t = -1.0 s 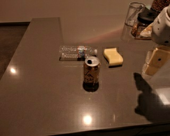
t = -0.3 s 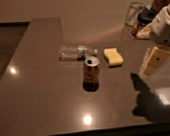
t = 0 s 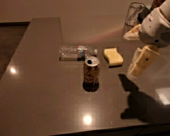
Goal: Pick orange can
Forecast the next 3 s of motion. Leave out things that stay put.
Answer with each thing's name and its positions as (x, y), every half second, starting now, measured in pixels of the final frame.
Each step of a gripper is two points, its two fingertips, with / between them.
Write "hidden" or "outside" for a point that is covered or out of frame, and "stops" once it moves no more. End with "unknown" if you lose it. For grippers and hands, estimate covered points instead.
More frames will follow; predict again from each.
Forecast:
orange can: (92, 71) (92, 71) (92, 71) (92, 71) (92, 71) (93, 68) (96, 59)
robot gripper: (130, 78)/(125, 37) (112, 80)/(109, 38) (101, 84)/(99, 42) (94, 88)/(92, 48) (89, 85)/(88, 55) (90, 73)/(89, 60) (94, 62)/(93, 49)

